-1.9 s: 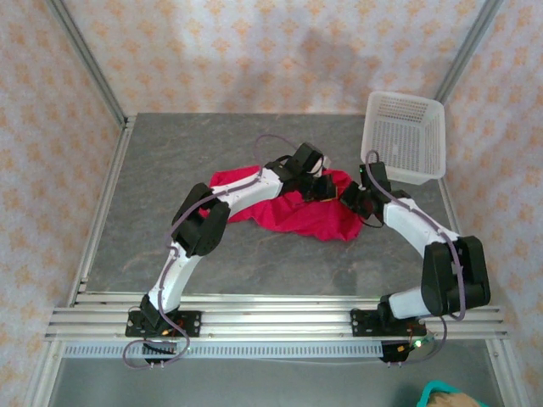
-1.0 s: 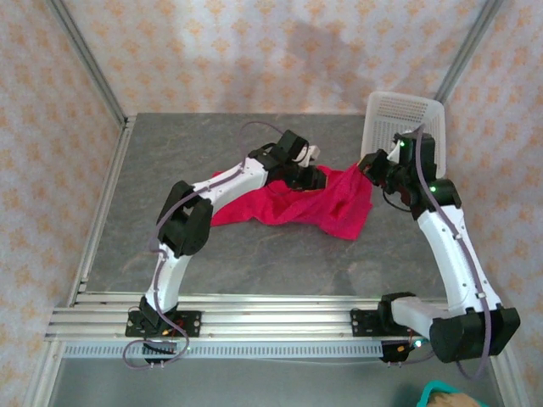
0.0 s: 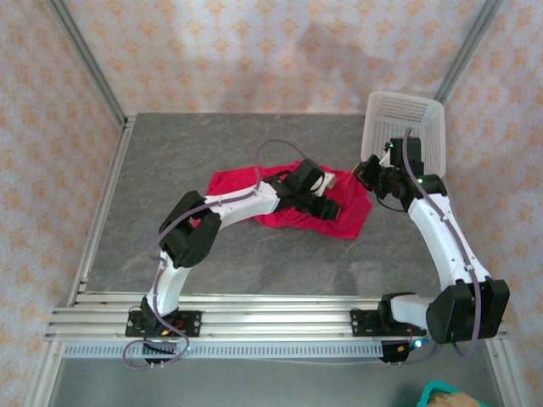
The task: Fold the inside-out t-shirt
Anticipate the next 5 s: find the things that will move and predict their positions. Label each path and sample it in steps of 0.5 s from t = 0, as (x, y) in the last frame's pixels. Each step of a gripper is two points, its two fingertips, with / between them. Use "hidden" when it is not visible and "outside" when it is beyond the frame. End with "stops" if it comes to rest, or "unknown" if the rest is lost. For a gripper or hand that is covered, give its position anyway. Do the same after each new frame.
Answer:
red t-shirt: (289, 197) (287, 193) (289, 197) (290, 198) (289, 198) (289, 198) (288, 197) (287, 196) (288, 195) (263, 113) (259, 185)
robot's left gripper: (326, 210)/(336, 214) (334, 200)/(335, 200) (336, 208)/(337, 209) (299, 200)/(304, 201) (229, 195)/(240, 194) (211, 209)/(222, 208) (206, 208)/(217, 206) (203, 194)/(212, 191) (210, 179)/(210, 179) (134, 58)/(134, 58) (187, 124)/(187, 124)
robot's right gripper: (355, 173)/(356, 173) (364, 180)/(364, 180) (358, 181)/(358, 181) (362, 168)/(362, 168) (333, 169)/(342, 177) (338, 186)/(350, 194) (337, 198)/(337, 198) (350, 177)/(351, 177) (353, 174)/(354, 175) (387, 101)/(388, 102) (339, 192)/(340, 192)

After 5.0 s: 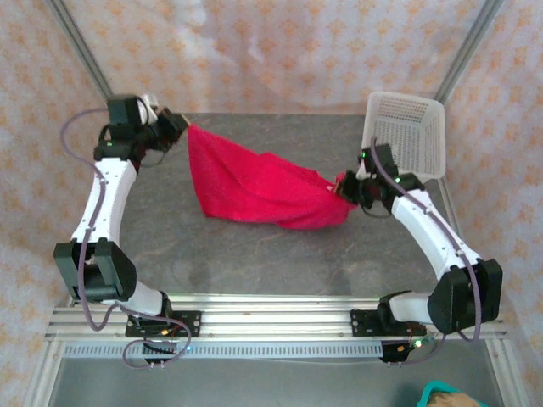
red t-shirt: (259, 185) (266, 200) (269, 190) (269, 191) (269, 191) (260, 153) (268, 140) (265, 176) (246, 198) (241, 202) (240, 201)
robot's left gripper: (186, 122)/(187, 122) (189, 147)/(189, 147) (196, 138)/(206, 131) (203, 217)/(212, 213) (214, 218)/(218, 216) (157, 102)/(158, 102) (128, 75)/(128, 74) (127, 85)/(127, 84) (172, 131)/(172, 131) (177, 141)/(177, 140) (178, 137)/(178, 137)
robot's right gripper: (339, 190)/(340, 191) (348, 209)/(349, 210) (353, 181)/(354, 182) (352, 181)/(353, 182) (351, 182)/(352, 183) (371, 135)/(372, 136) (391, 107)/(392, 107) (374, 117)/(375, 118) (346, 114)/(360, 122) (330, 197)/(344, 203) (330, 208)/(331, 209)

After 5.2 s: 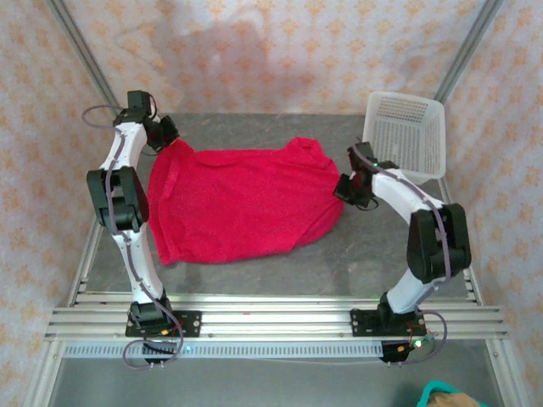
red t-shirt: (240, 200) (258, 199) (259, 199) (259, 199) (259, 200) (263, 202) (263, 202) (263, 200) (260, 192) (257, 202) (260, 209)
robot's left gripper: (175, 138)/(175, 137) (168, 149)/(179, 142) (181, 221)/(196, 215) (196, 242)/(204, 239) (181, 215)/(182, 214) (168, 197)/(173, 193) (198, 248)/(212, 242) (209, 246)/(213, 245) (139, 175)/(140, 174) (140, 170)/(141, 170) (145, 180)/(170, 170)
robot's right gripper: (342, 198)/(343, 198) (345, 180)/(357, 187) (343, 216)/(360, 224) (340, 227)/(356, 235) (348, 223)/(349, 224) (365, 214)/(365, 215) (362, 217)/(363, 217) (361, 217)/(362, 218) (372, 204)/(372, 204) (374, 195)/(375, 195) (355, 196)/(355, 196)

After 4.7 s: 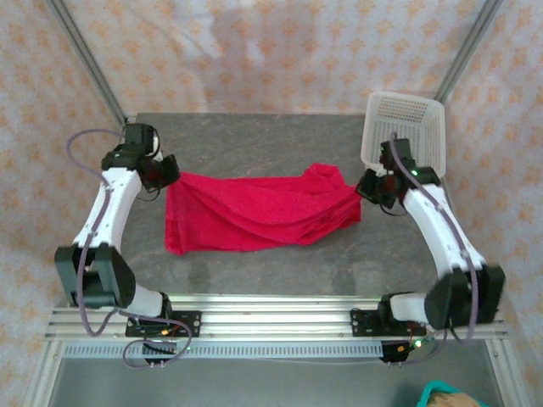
robot's left gripper: (173, 177)/(173, 177) (142, 182)/(168, 165) (285, 216)/(295, 218) (309, 225)/(317, 229) (312, 228)/(312, 228) (288, 195)/(288, 195) (296, 216)/(296, 216) (296, 206)/(296, 206) (292, 206)/(293, 206) (294, 207)/(295, 207) (285, 200)/(301, 204)
robot's right gripper: (363, 192)/(363, 192) (356, 192)/(356, 193) (358, 195)/(359, 195) (359, 201)/(359, 201) (358, 204)/(359, 204) (358, 213)/(359, 214) (345, 207)/(354, 210) (314, 221)/(327, 225) (330, 192)/(331, 193) (331, 188)/(337, 190) (342, 221)/(348, 224)

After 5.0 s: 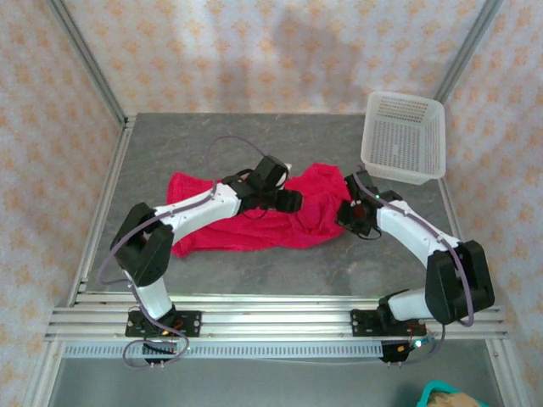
robot's left gripper: (282, 200)/(298, 203) (304, 215)/(318, 220) (305, 214)/(314, 216) (306, 213)/(307, 213) (297, 177)/(298, 177) (278, 189)/(289, 184) (243, 192)/(254, 187) (280, 189)/(292, 184) (281, 196)/(296, 191) (284, 208)/(296, 204) (296, 207)/(297, 207)
robot's right gripper: (340, 222)/(346, 225) (350, 212)/(356, 216) (348, 212)/(353, 216) (339, 215)/(343, 217) (336, 222)/(338, 223) (326, 202)/(332, 205) (310, 201)/(310, 201) (315, 184)/(315, 184) (324, 194)/(324, 195) stops

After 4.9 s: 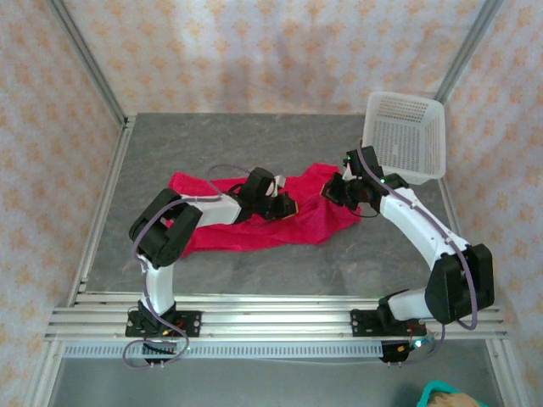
robot's left gripper: (297, 211)/(297, 210) (291, 177)/(292, 177) (291, 211)/(291, 210) (292, 211)/(293, 211) (290, 208)/(291, 208) (292, 201)/(292, 201) (278, 197)/(283, 195) (212, 193)/(223, 189) (185, 240)/(196, 235) (190, 234)/(200, 231) (186, 236)/(195, 234)
robot's right gripper: (324, 194)/(324, 194) (328, 208)/(329, 209) (328, 205)/(332, 207) (302, 219)/(309, 221) (302, 225)/(303, 225) (311, 198)/(312, 198) (343, 222)/(343, 222) (305, 204)/(321, 210) (303, 212)/(303, 212) (332, 163)/(333, 163) (340, 143)/(341, 143)

